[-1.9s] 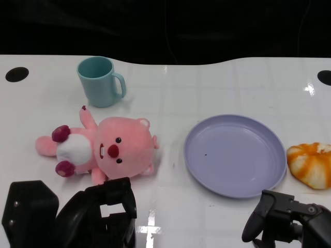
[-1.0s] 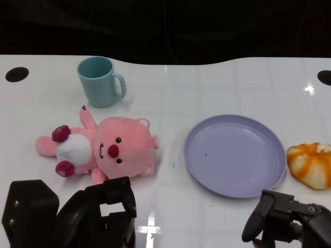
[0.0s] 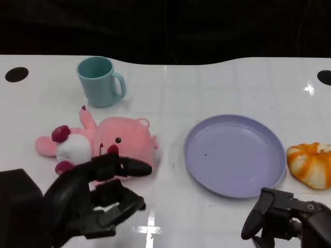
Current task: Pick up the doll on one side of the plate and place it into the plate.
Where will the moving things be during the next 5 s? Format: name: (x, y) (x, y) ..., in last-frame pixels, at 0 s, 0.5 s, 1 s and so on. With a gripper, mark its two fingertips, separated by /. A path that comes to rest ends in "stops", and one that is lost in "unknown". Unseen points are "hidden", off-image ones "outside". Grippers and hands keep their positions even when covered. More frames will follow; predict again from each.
pink plush doll: (103, 148) (103, 148) (103, 148) (104, 147) (104, 147) (104, 146) (105, 147) (105, 147) (108, 150) (119, 139) (151, 125)
left gripper: (143, 199)/(152, 169) (128, 184)/(137, 127) (104, 175)/(117, 106) (97, 171)/(109, 109) (94, 169)/(103, 116) (91, 166)/(98, 124) (91, 167)/(98, 129) (90, 168)/(98, 133) (95, 171)/(100, 134) (110, 158)/(112, 118) (141, 143)/(144, 99)
right gripper: (253, 238)/(244, 238) (252, 236)/(243, 237) (252, 236)/(243, 237) (252, 238)/(243, 238) (252, 239)/(243, 240) (252, 241)/(243, 241) (252, 242)/(243, 242) (252, 243)/(243, 243) (252, 242)/(242, 242) (251, 240)/(241, 241) (248, 240)/(237, 241)

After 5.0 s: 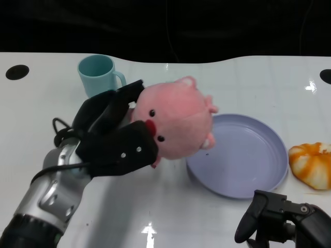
pink plush doll: (151, 125) (202, 118) (219, 127) (237, 135) (231, 141) stops
left gripper: (141, 143)/(144, 99) (190, 139)/(194, 90) (204, 147)/(210, 99) (219, 155)/(227, 108) (220, 155)/(230, 104) (219, 153)/(234, 86) (215, 157)/(225, 86) (205, 161)/(210, 102) (178, 173)/(190, 142) (152, 184)/(169, 182) (145, 195)/(157, 193)
right gripper: (248, 240)/(237, 241) (240, 241)/(230, 241) (240, 243)/(230, 243) (240, 245)/(230, 245) (242, 245)/(232, 245) (246, 243)/(237, 242) (249, 242)/(240, 241) (250, 241)/(241, 241) stops

